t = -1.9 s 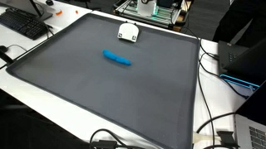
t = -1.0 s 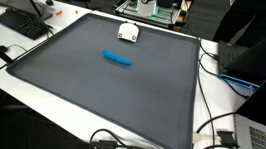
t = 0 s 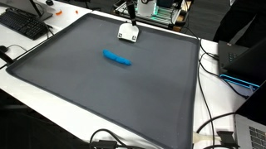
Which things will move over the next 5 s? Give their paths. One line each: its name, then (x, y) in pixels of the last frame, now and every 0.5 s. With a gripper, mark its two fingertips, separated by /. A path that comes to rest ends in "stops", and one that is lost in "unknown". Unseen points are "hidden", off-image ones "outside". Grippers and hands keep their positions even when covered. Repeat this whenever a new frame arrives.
white dough cutter: (128, 32) (128, 32) (128, 32) (128, 32) (127, 32) (125, 30) (124, 22) (127, 22) (129, 36) (126, 48) (124, 53)
gripper: (132, 19)/(135, 25) (133, 22)/(132, 29) (130, 25)/(130, 33) (128, 31)/(127, 35) (127, 34)/(127, 34) (125, 32)/(125, 32) (124, 23)/(124, 23) (128, 24)/(128, 24) (130, 36)/(131, 36) (127, 49)/(127, 49) (125, 52)/(126, 53)

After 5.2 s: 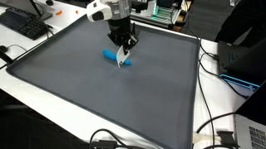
white dough cutter: (123, 55) (122, 58) (124, 59) (128, 59) (131, 58) (129, 57) (124, 55) (118, 54) (118, 55) (119, 56) (122, 56)
gripper: (125, 54)/(125, 54) (124, 57)/(124, 57) (125, 58)/(126, 58) (126, 58)/(127, 58) (133, 57)/(134, 57) (131, 55)/(132, 55) (123, 52)/(123, 52) (120, 53)/(120, 53) (120, 54)/(121, 54) (121, 54)/(122, 55) (124, 55)/(125, 55)

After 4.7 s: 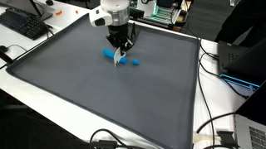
white dough cutter: (119, 56) (123, 56) (121, 54) (117, 53) (113, 52) (113, 54) (114, 55) (115, 54) (117, 53) (117, 51) (113, 48)
gripper: (121, 55)/(122, 55) (125, 55)/(126, 55) (123, 53)/(124, 53) (117, 50)/(117, 50) (114, 51)/(115, 51) (115, 52)/(116, 53) (116, 53)/(116, 54) (117, 53)/(118, 53) (118, 51)/(119, 52) (119, 49)/(119, 50) (114, 47)/(115, 47)

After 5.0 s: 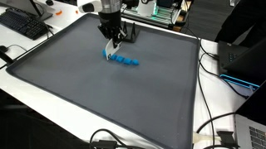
white dough cutter: (113, 48) (109, 49) (108, 51) (108, 52) (108, 52) (108, 50) (109, 48) (112, 47) (113, 46) (115, 39) (120, 31)
gripper: (114, 47)/(115, 47) (110, 47)/(110, 48) (109, 49)/(109, 50) (109, 51)/(109, 51) (109, 51)/(110, 52) (109, 50)/(109, 50) (110, 47)/(110, 47) (114, 48)/(114, 48) (114, 46)/(115, 47) (116, 40)/(116, 40) (122, 30)/(122, 31)

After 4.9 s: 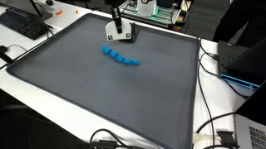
white dough cutter: (118, 31) (123, 30) (127, 28) (128, 28) (127, 30) stops
gripper: (120, 33)/(120, 33) (127, 26)/(127, 27) (130, 28)/(129, 28) (129, 30)/(129, 30) (128, 33)/(128, 33) (128, 34)/(127, 34) (128, 33)/(127, 35) (127, 28)/(127, 34) (126, 20)/(129, 28) (124, 13)/(134, 19) (126, 10)/(140, 15)

